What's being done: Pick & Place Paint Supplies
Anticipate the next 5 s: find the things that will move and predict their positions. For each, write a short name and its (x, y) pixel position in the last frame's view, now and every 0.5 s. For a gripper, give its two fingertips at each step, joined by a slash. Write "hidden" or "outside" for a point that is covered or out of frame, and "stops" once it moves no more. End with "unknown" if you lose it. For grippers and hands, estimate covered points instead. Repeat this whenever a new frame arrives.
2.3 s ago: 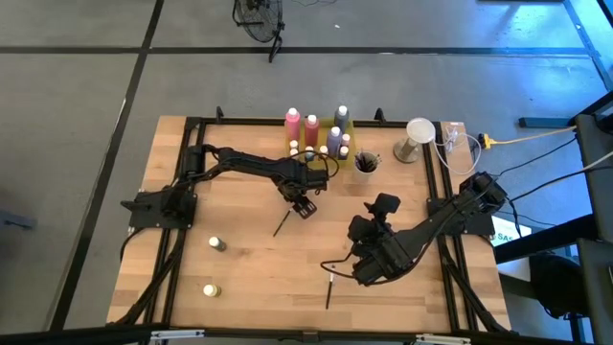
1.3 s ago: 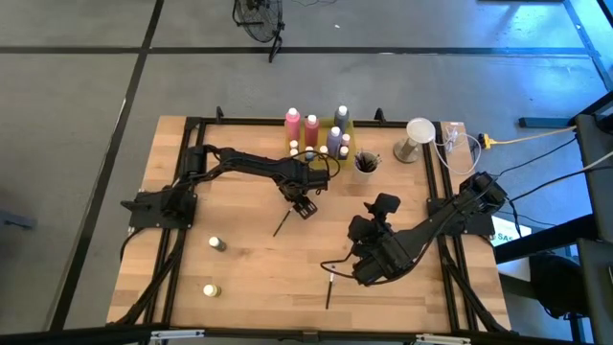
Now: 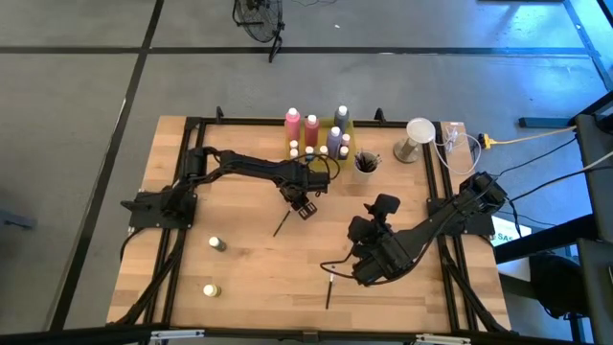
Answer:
thin black paintbrush: (284, 219) (284, 219) (282, 217) (274, 215) (282, 204) (290, 180) (289, 201) (288, 217) (289, 223) stops
robot's left gripper: (289, 207)/(293, 212) (289, 207)/(292, 212) (290, 210)/(290, 211) (291, 207)/(291, 207) (301, 192)/(301, 192) (306, 174)/(306, 174) (307, 206)/(307, 207) (297, 223)/(297, 223) (294, 224)/(294, 224) stops
robot's right gripper: (359, 216)/(366, 204) (359, 216)/(366, 204) (359, 216)/(366, 204) (360, 218)/(366, 206) (359, 219)/(366, 206) (339, 229)/(343, 216) (301, 240)/(306, 224) (289, 229)/(298, 211) (281, 238)/(288, 219) (281, 229)/(284, 219) (280, 222)/(281, 220)

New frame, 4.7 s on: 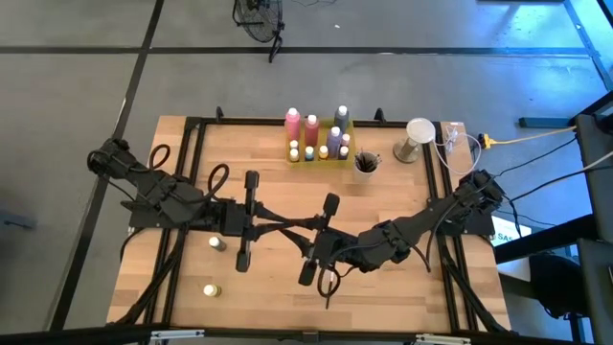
thin black paintbrush: (289, 224) (289, 225) (289, 226) (303, 220) (351, 210) (384, 188) (399, 173) (386, 169) (372, 164) (367, 162) (366, 163)
robot's left gripper: (294, 224)/(294, 224) (294, 228)/(294, 229) (294, 227)/(293, 232) (289, 184)/(293, 201) (261, 162)/(264, 175) (248, 165)/(250, 176) (257, 194)/(256, 204) stops
robot's right gripper: (279, 226)/(281, 219) (280, 222)/(281, 220) (280, 224)/(281, 223) (297, 219)/(298, 218) (345, 205)/(346, 204) (394, 168)/(395, 166) (401, 171)/(401, 170) (390, 173)/(391, 172) (383, 150)/(384, 149) (372, 155)/(372, 154) (368, 155)/(369, 155)

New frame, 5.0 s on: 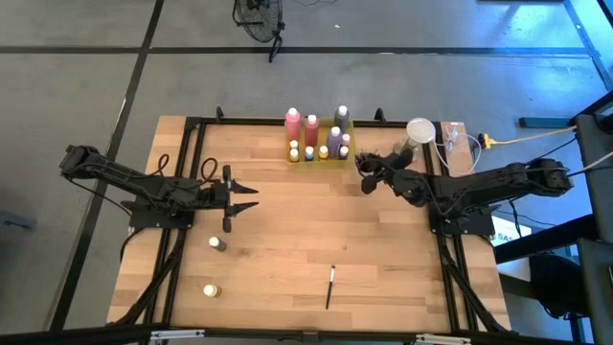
robot's right gripper: (368, 155)/(369, 155) (363, 157)/(365, 156) (360, 159)/(367, 154) (354, 158)/(364, 150) (342, 185)/(348, 172) (342, 187)/(347, 174) (342, 189)/(346, 176) (341, 200)/(343, 185) stops

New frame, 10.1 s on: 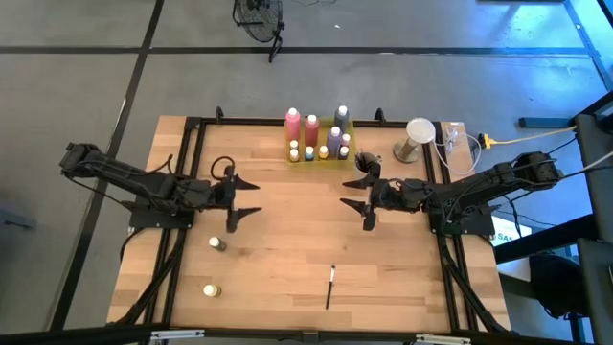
robot's left gripper: (260, 189)/(262, 209) (258, 184)/(262, 203) (261, 187)/(264, 206) (261, 189)/(265, 208) (261, 189)/(265, 208) (261, 189)/(265, 208) (261, 189)/(265, 208) (261, 189)/(265, 208) (261, 190)/(265, 208) (259, 198)/(260, 216) (235, 209)/(240, 225)

